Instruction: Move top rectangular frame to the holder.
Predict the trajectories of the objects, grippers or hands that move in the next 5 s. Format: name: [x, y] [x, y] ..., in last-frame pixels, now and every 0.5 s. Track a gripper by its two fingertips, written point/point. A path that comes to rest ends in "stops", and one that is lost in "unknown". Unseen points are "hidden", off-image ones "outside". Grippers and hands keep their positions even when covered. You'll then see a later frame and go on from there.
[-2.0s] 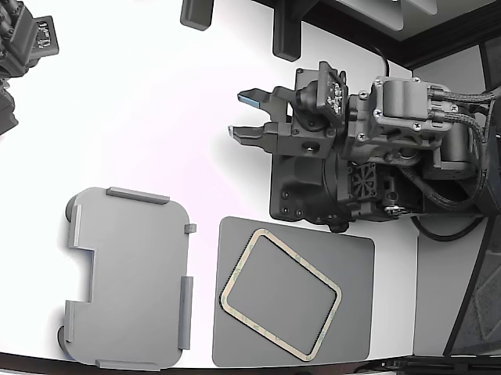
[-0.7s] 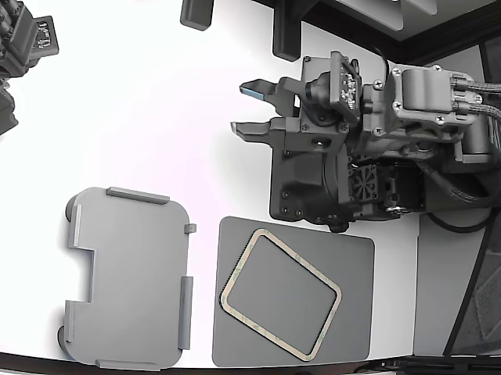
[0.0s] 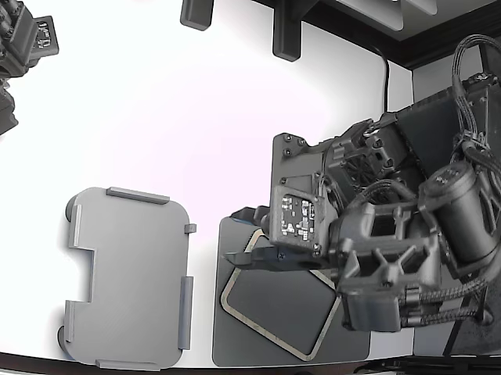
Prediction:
black robot gripper: [232, 217]/[225, 256] [256, 261]/[250, 296] [278, 254]/[267, 283] [285, 251]/[273, 278] [289, 250]/[276, 276] [291, 249]/[278, 272] [287, 248]/[277, 267] [288, 242]/[278, 260] [285, 240]/[277, 256] [283, 240]/[275, 254] [280, 241]/[274, 252]

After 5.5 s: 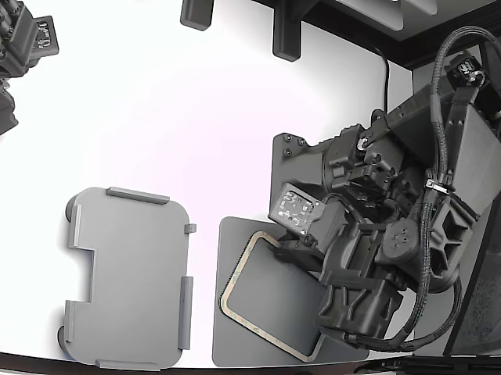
beige rectangular frame: [281, 297] [243, 313] [205, 329] [168, 345] [156, 321] [144, 297] [136, 281] [134, 279] stops
black robot gripper: [278, 241]/[273, 250] [253, 259]/[249, 265] [228, 277]/[225, 279] [204, 295]/[201, 294] [194, 279]/[192, 277] [184, 263]/[182, 261] [178, 252]/[176, 250] stops

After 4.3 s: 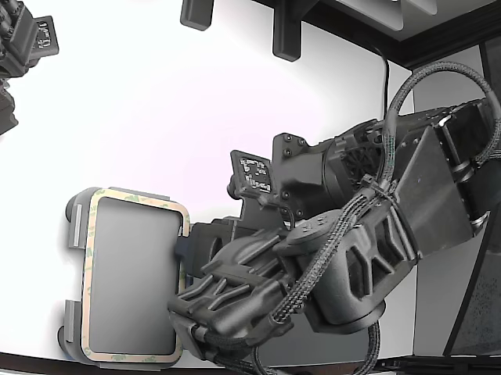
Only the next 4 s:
black robot gripper: [177, 248]/[175, 246] [177, 249]/[175, 247] [177, 250]/[175, 248] [177, 249]/[175, 247] [176, 252]/[173, 246] [181, 232]/[169, 225] [208, 137]/[187, 159] [235, 84]/[225, 118] [239, 90]/[229, 123]

